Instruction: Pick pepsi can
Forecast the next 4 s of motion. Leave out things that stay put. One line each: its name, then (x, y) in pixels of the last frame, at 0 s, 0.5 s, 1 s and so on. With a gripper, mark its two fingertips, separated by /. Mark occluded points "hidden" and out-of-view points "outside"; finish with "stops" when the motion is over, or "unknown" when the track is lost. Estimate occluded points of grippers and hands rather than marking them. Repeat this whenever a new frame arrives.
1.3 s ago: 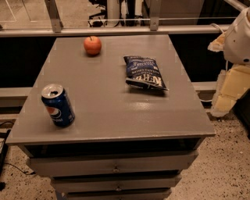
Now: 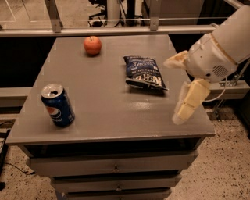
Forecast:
robot gripper: (177, 122)/(165, 64) (149, 125)/(137, 64) (121, 128)/(109, 65) (105, 128)/(97, 67) (88, 127)/(84, 70) (72, 128)/(70, 74) (55, 130)/(56, 79) (47, 123)/(53, 86) (47, 117)/(55, 87)

